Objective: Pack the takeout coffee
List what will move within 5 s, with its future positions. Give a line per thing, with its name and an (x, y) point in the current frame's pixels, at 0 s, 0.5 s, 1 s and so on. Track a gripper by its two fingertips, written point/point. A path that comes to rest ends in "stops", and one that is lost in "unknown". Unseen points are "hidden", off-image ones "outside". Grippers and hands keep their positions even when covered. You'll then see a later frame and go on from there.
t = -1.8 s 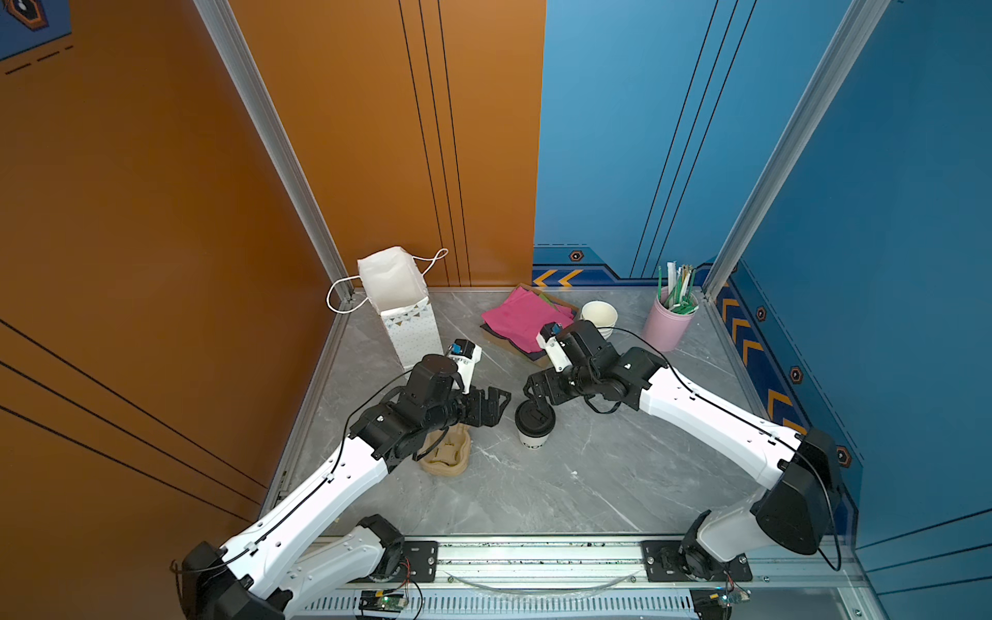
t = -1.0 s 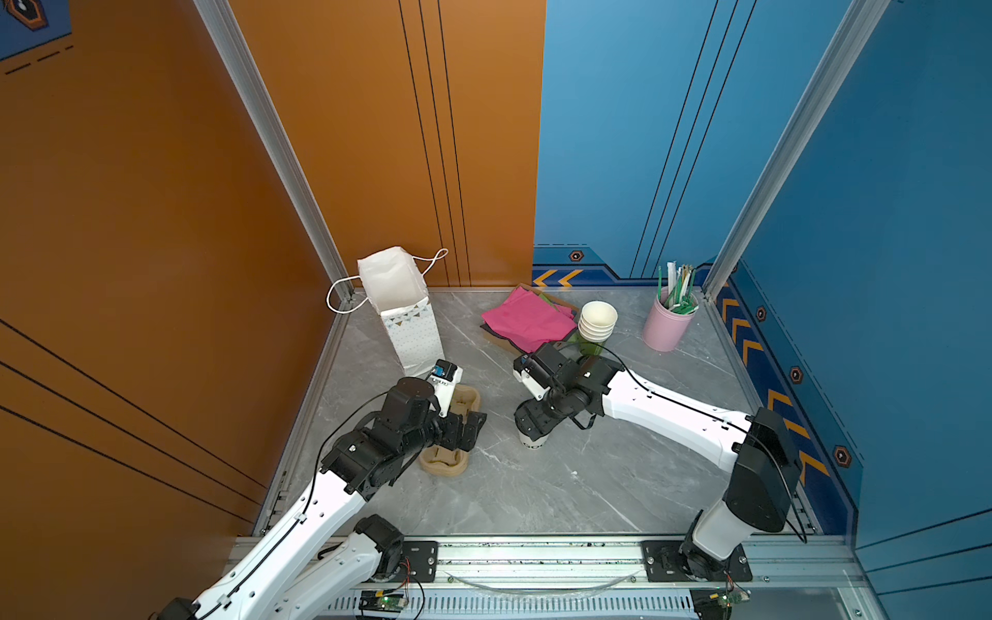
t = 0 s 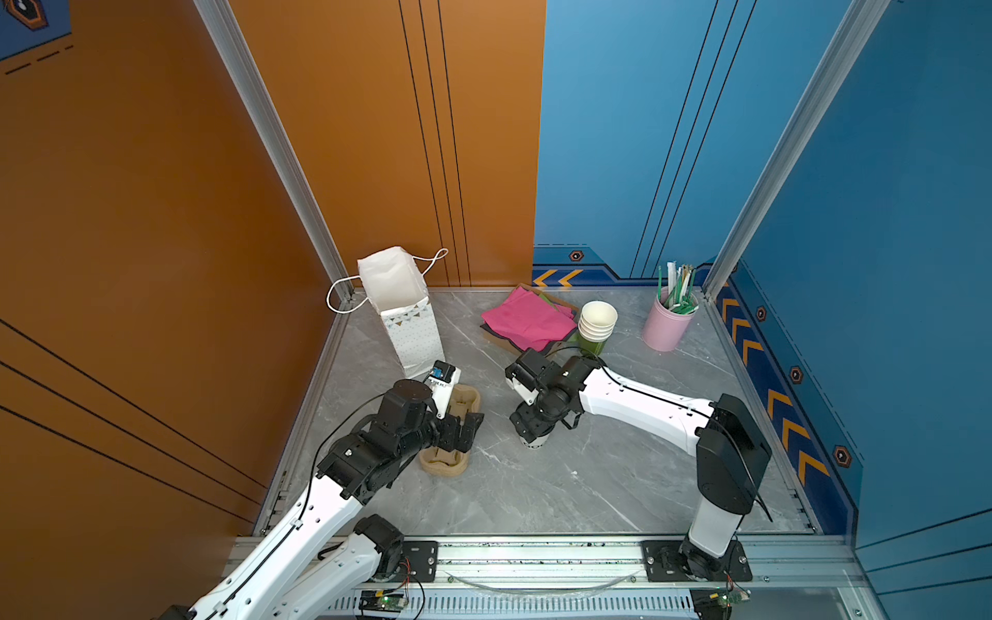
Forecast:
robot's left gripper: (447, 399)/(483, 415) (447, 399)/(483, 415) (447, 400)/(483, 415) (451, 402)/(487, 416) (490, 400)/(521, 412) (505, 400)/(533, 408) (506, 403)/(532, 408) (508, 404)/(533, 407) (506, 391)/(527, 391) (496, 403)/(510, 400) (496, 405)/(510, 403)
robot's right gripper: (520, 432)/(547, 410) (519, 433)/(548, 409) (518, 427)/(550, 403) (518, 413)/(550, 390) (540, 412)/(575, 394) (542, 417)/(576, 399) (542, 416)/(577, 399) (543, 416)/(577, 400) (537, 412)/(571, 397) stops

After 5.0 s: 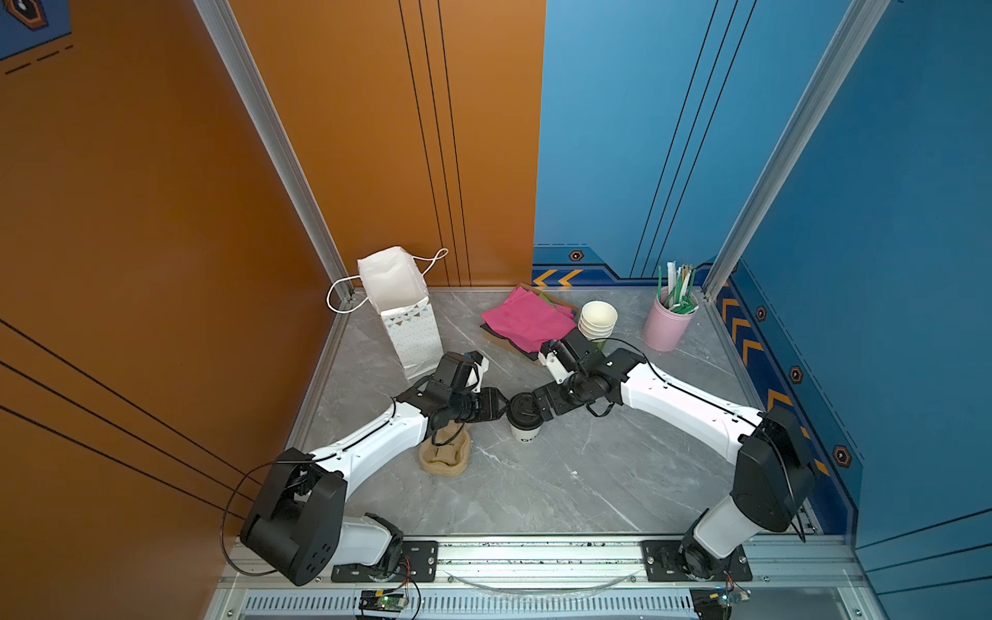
robot's left gripper: (496, 405)/(510, 403) (497, 404)/(511, 403) (493, 401)/(511, 400) (493, 406)/(510, 404) (497, 422)/(511, 419) (501, 422)/(514, 419) (500, 421)/(514, 419) (501, 422)/(515, 420) (495, 398)/(515, 396) (492, 383)/(513, 381) (471, 385)/(500, 384)
robot's right gripper: (535, 411)/(569, 396) (536, 412)/(569, 397) (535, 412)/(569, 398) (533, 410)/(567, 397) (533, 410)/(567, 397) (533, 410)/(567, 397) (533, 410)/(567, 397) (534, 410)/(568, 399) (532, 408)/(565, 397) (532, 405)/(564, 390) (531, 390)/(563, 374)

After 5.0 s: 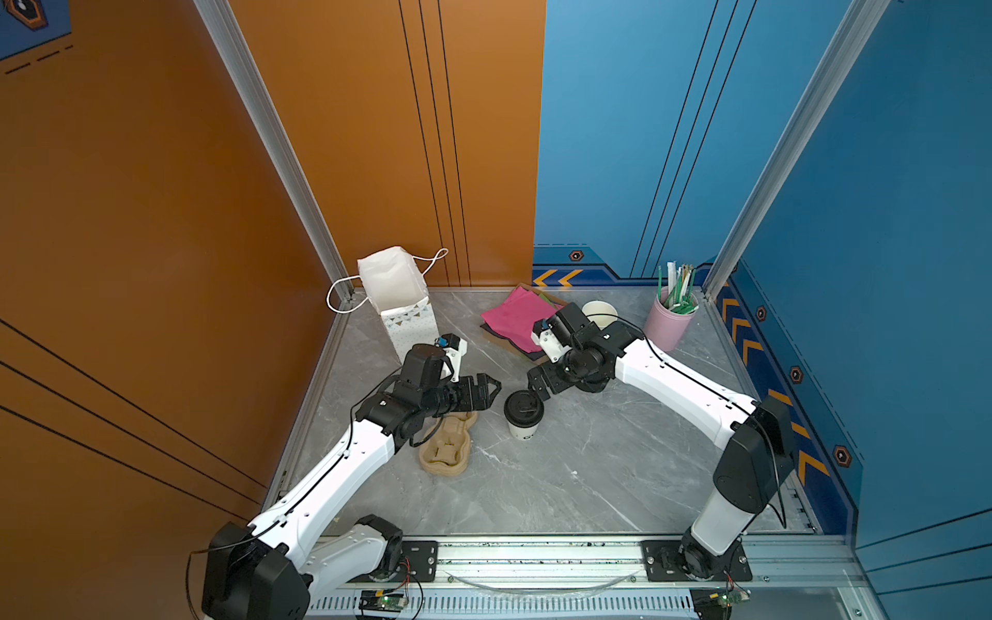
robot's left gripper: (471, 385)/(500, 384) (451, 395)/(483, 392) (450, 397)/(482, 395) stops
robot's right gripper: (531, 390)/(563, 374) (519, 412)/(551, 388) (513, 418)/(544, 394) (510, 420)/(540, 396) (515, 412)/(546, 390) (512, 414)/(543, 391) (512, 415)/(543, 392) (511, 422)/(542, 399) (513, 424)/(542, 402) (542, 423)/(571, 405) (584, 413)/(616, 403)

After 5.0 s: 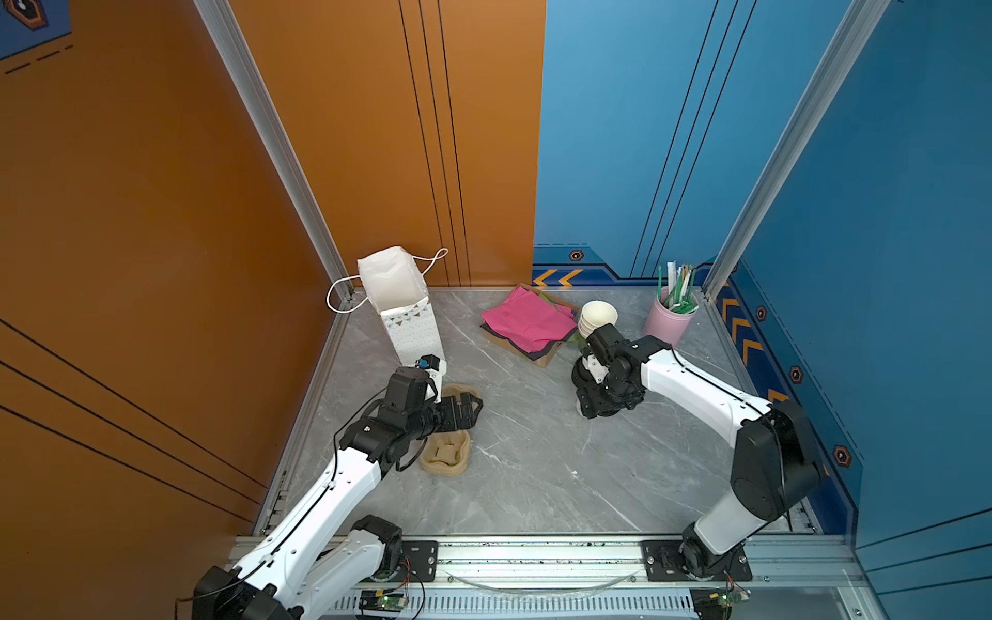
robot's left gripper: (449, 404)/(482, 401) (450, 404)/(482, 401) (450, 404)/(482, 401) (449, 403)/(481, 400) (447, 402)/(479, 399) (406, 333)/(446, 328) (348, 282)/(386, 270) (346, 290)/(370, 280) (369, 292)/(369, 292) (370, 292)/(370, 292) (367, 300)/(367, 300)
robot's right gripper: (584, 413)/(616, 403) (615, 408)/(648, 406) (614, 415)/(651, 413) (612, 404)/(650, 401) (615, 384)/(654, 381) (593, 360)/(632, 350) (554, 368)/(590, 353) (554, 375)/(590, 360) (551, 378)/(587, 364) (487, 421)/(519, 413) (464, 406)/(489, 407)

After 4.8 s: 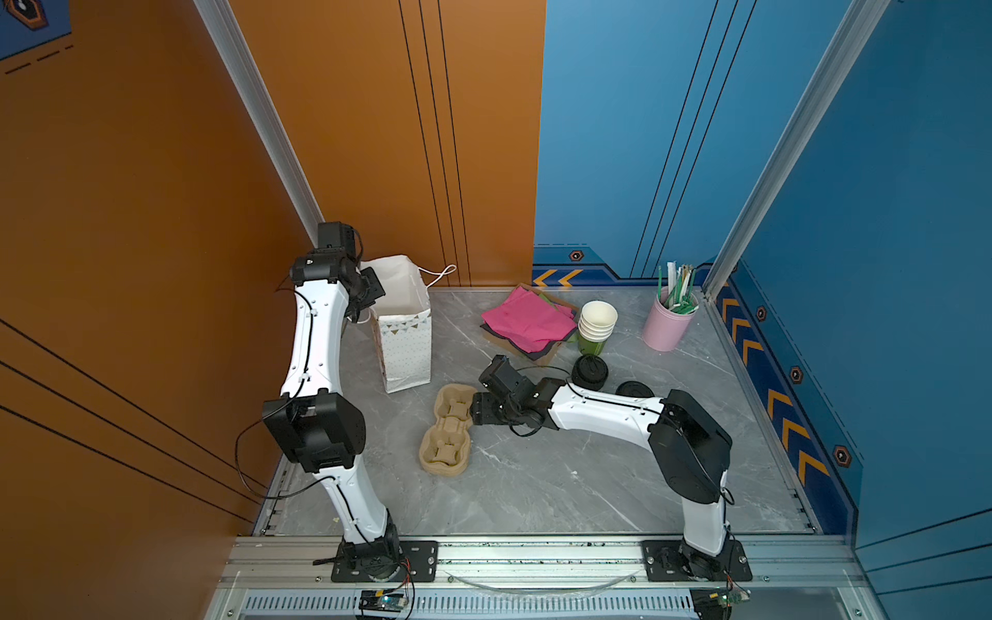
white paper bag: (400, 321) (399, 329) (402, 337) (423, 345) (457, 379) (466, 395) stops
brown pulp cup carrier: (449, 429) (458, 431) (483, 431) (550, 430) (575, 435) (581, 434) (581, 434) (581, 434) (581, 434) (578, 436) (573, 438)
robot's left gripper: (368, 296)/(368, 296) (364, 310)/(364, 310) (368, 317)/(368, 317) (389, 331)/(389, 331) (426, 365)/(426, 364) (436, 386)/(436, 386) (436, 384)/(436, 384) stops
robot's right gripper: (471, 411)/(498, 411) (466, 407)/(483, 408) (476, 401)/(483, 400) (550, 399)/(556, 398) (575, 405)/(582, 404) (571, 403)/(592, 399) (568, 396)/(592, 389) (578, 425)/(600, 417) (576, 432)/(595, 425) (570, 436)/(590, 428) (567, 438)/(586, 431)

